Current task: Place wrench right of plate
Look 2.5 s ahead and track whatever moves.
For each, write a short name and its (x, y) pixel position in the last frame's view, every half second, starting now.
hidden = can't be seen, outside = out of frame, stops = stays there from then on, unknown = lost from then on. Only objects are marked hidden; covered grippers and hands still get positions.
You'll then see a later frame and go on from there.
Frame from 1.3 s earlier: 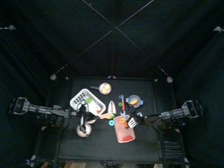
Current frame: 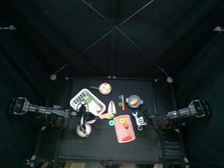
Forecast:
white slotted spatula tongs: (141, 121) (143, 123) stops

